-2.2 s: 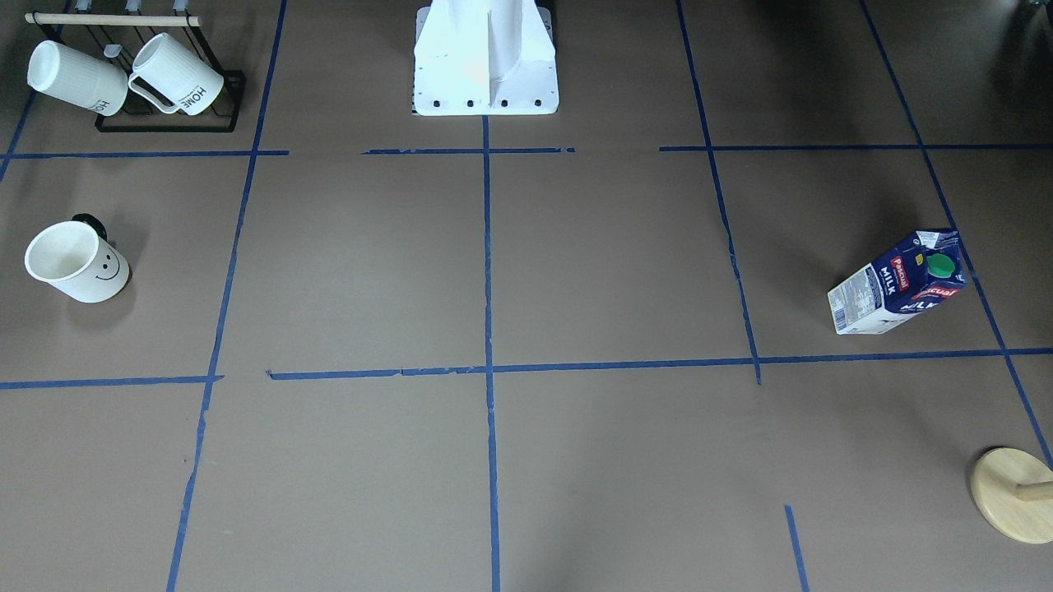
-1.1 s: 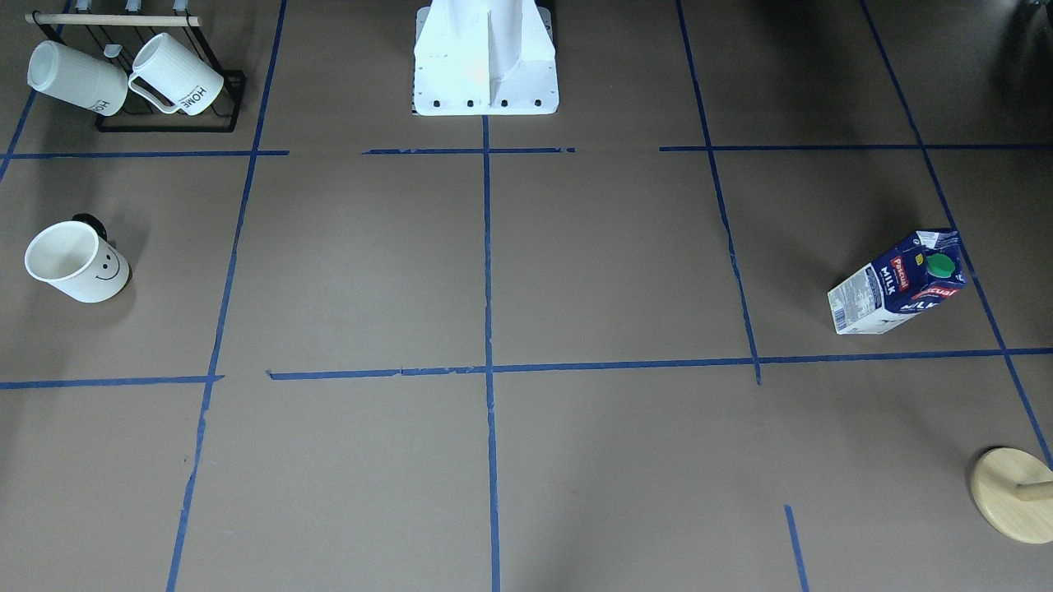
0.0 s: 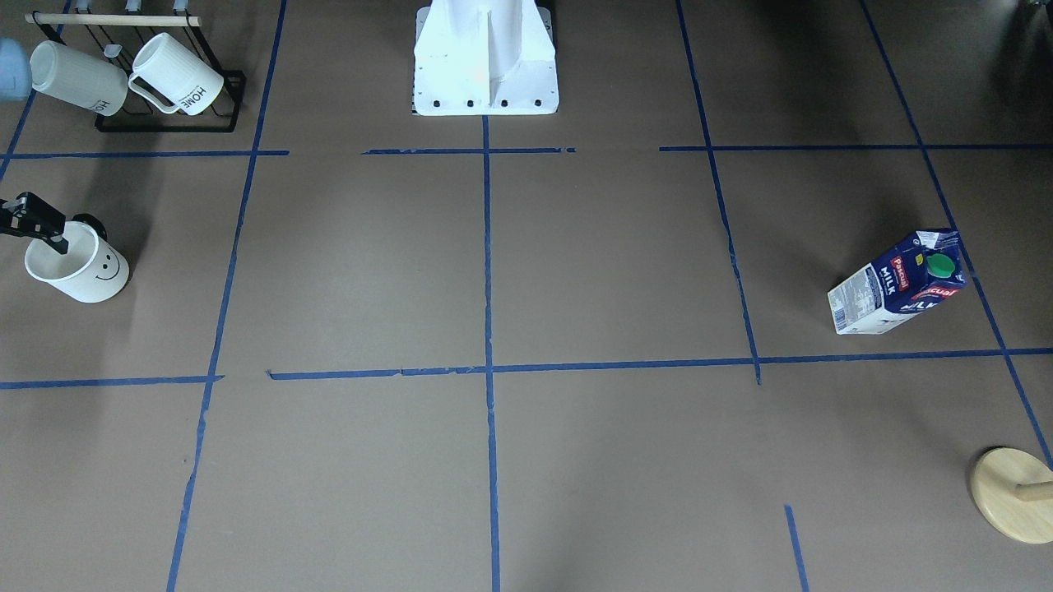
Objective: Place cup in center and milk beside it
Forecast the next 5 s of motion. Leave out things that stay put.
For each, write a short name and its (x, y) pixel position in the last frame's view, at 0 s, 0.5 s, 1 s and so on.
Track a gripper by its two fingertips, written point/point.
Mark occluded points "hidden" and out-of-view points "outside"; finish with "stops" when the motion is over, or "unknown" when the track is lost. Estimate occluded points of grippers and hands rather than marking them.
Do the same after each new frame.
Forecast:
white mug with black handle: (79, 260) (81, 259) (83, 259) (109, 260) (241, 272) (372, 284) (413, 291) (447, 297) (467, 301) stops
robot's right gripper: (63, 249)/outside (67, 255)/(7, 266) (64, 267)/(31, 274) (67, 264)/(64, 264) (153, 272)/(149, 272) (339, 287)/(335, 286) (408, 291)/(405, 290) (438, 305)/(435, 305) (448, 295)/(417, 291) (386, 273)/(316, 268) (169, 275)/(83, 285)

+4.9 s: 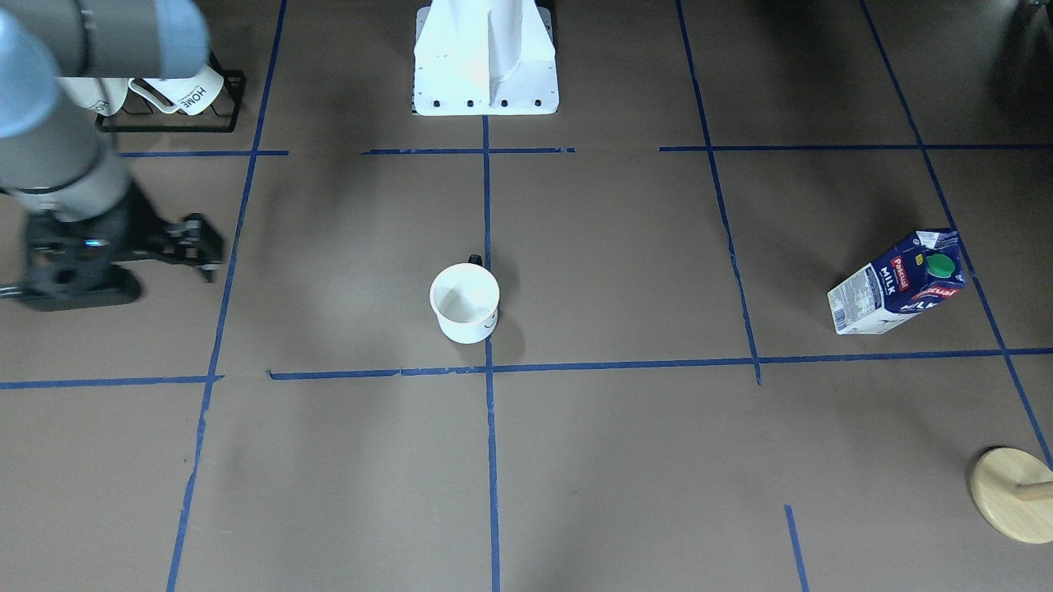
blue and white milk carton: (898, 285) (898, 285) (898, 285) (898, 285) (898, 285) (898, 285) (897, 286) (810, 288) (704, 290) (598, 292) (548, 293)
robot's left gripper: outside outside outside/(1033, 216) (1011, 239)/(946, 231) (965, 251)/(903, 244) (955, 268)/(895, 262) (939, 277)/(896, 272) (914, 291)/(887, 288) (807, 295)/(780, 294) (631, 284)/(602, 284) (551, 285)/(522, 286)
robot's right gripper: (213, 276)/(129, 283) outside outside outside stops

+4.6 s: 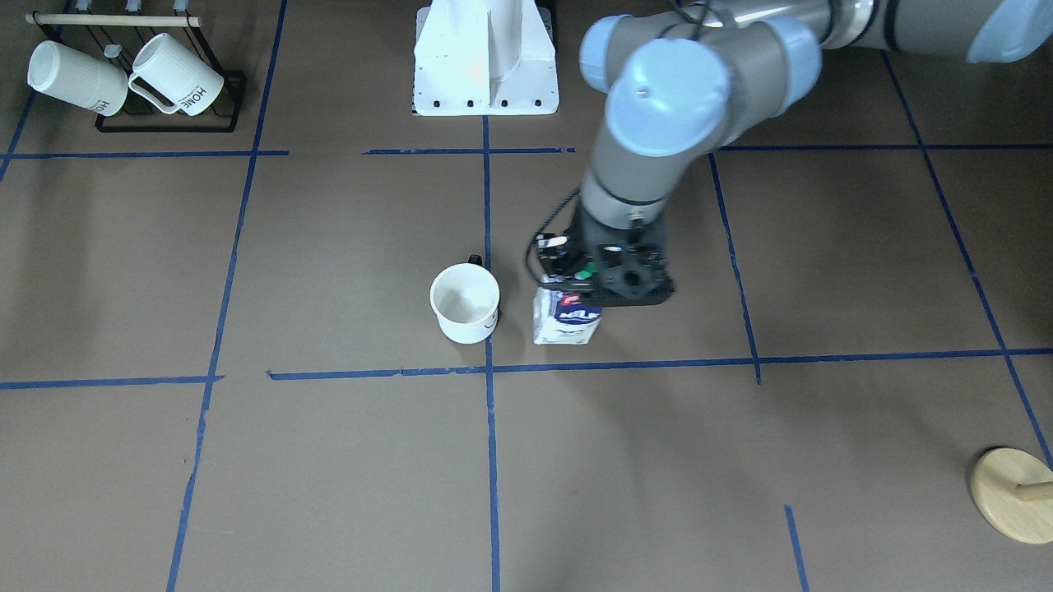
blue and white milk carton: (569, 293) (540, 293) (528, 293) stops
robot's left gripper: (596, 284)/(566, 284) (548, 284)/(519, 286) (556, 280)/(509, 282) (591, 273)/(520, 274) (773, 267)/(697, 257) (1007, 256)/(934, 236) outside/(1047, 198) outside stops

